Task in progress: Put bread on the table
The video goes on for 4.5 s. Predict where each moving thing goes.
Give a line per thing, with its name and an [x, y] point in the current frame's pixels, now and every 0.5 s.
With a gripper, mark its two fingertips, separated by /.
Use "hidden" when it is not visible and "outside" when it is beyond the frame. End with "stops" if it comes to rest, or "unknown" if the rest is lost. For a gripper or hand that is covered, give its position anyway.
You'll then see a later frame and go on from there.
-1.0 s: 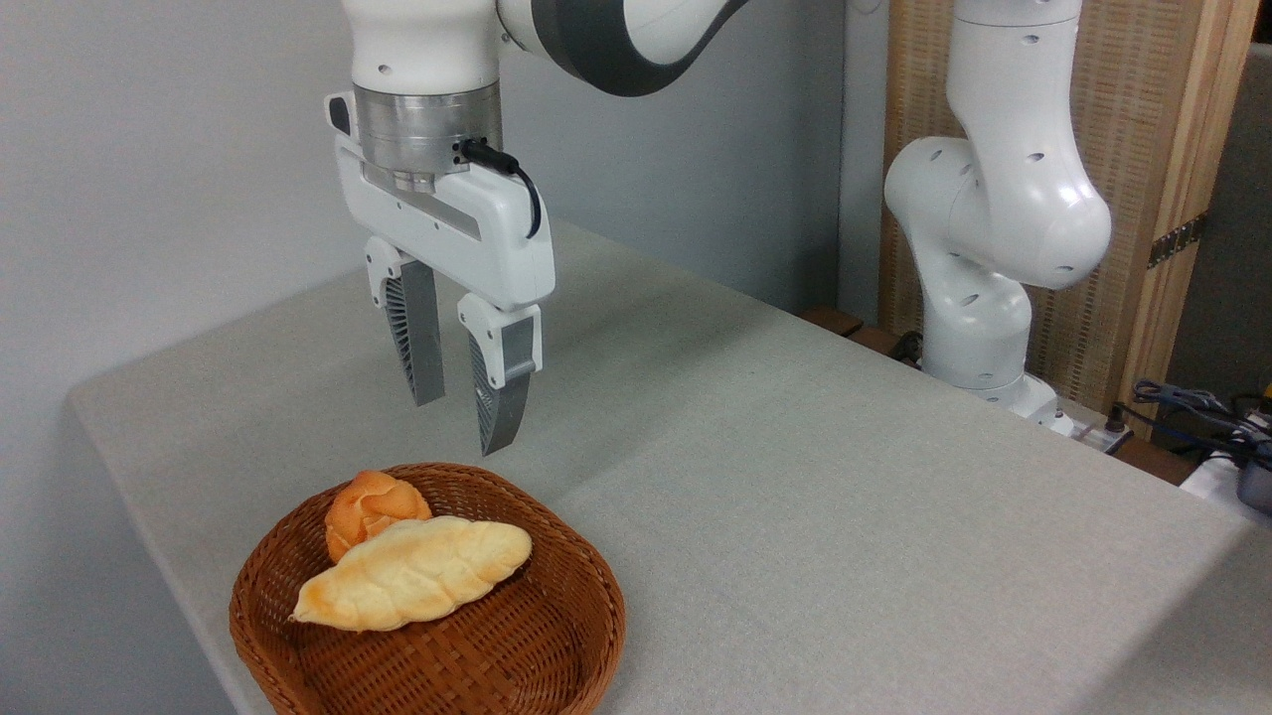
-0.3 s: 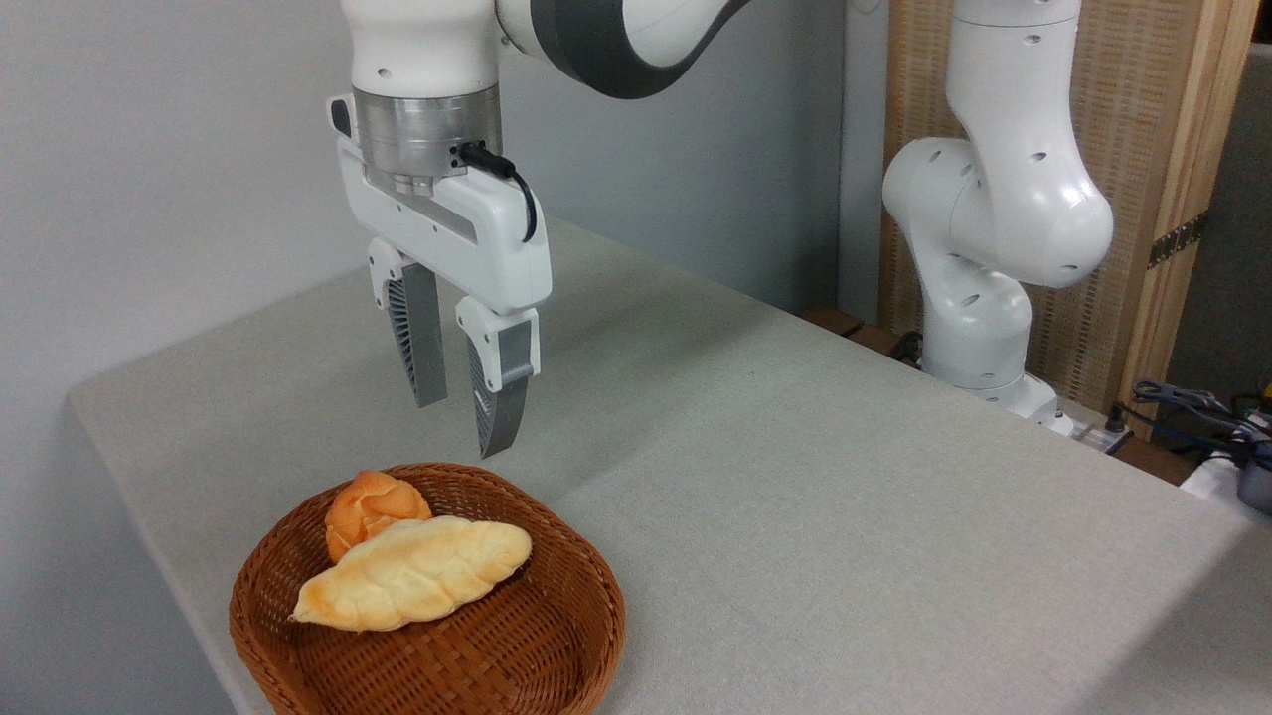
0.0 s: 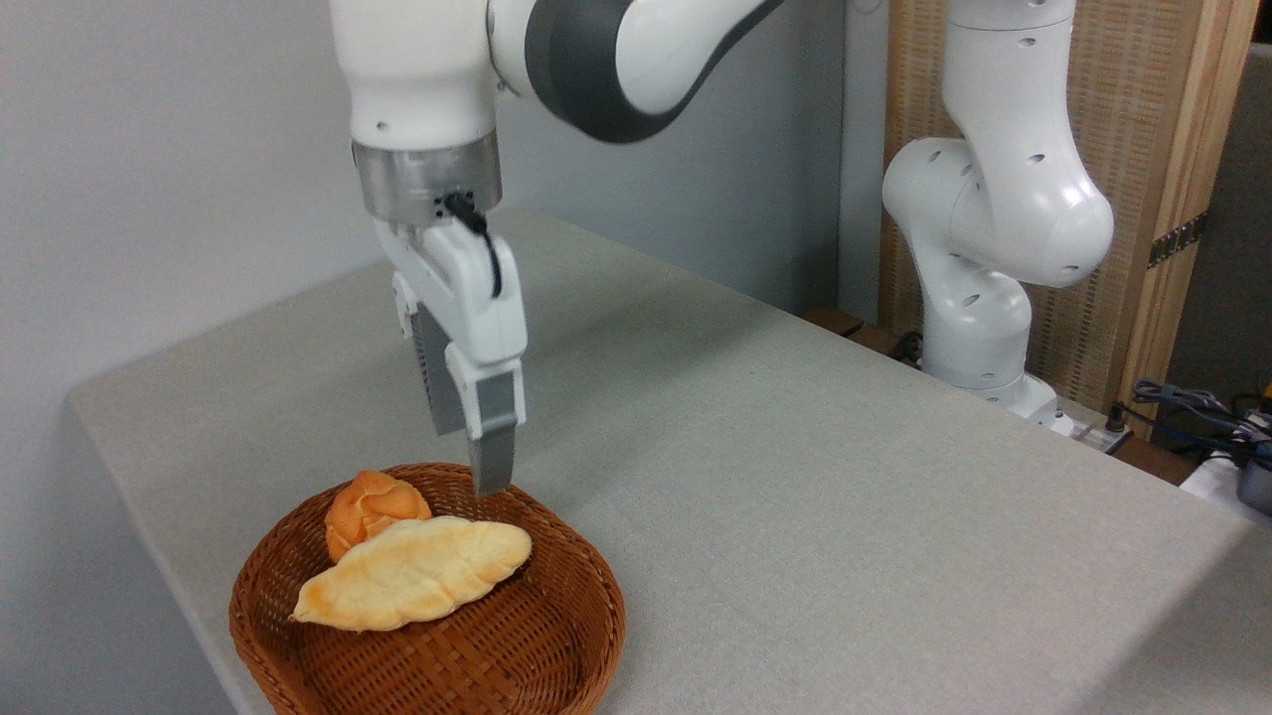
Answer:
long pale bread loaf: [411, 572] [411, 572] [411, 574] [413, 578] [411, 588] [382, 538] [477, 433] [576, 393] [640, 421] [626, 419]
robot gripper: [449, 431]/[493, 491] [451, 498]/[473, 570] [447, 542]/[467, 618] [445, 548]/[465, 622] [451, 572]/[459, 600] [427, 520]/[431, 548] [514, 414]/[525, 439] [602, 371]/[614, 391] [590, 360]/[626, 401] [503, 377]/[539, 427]

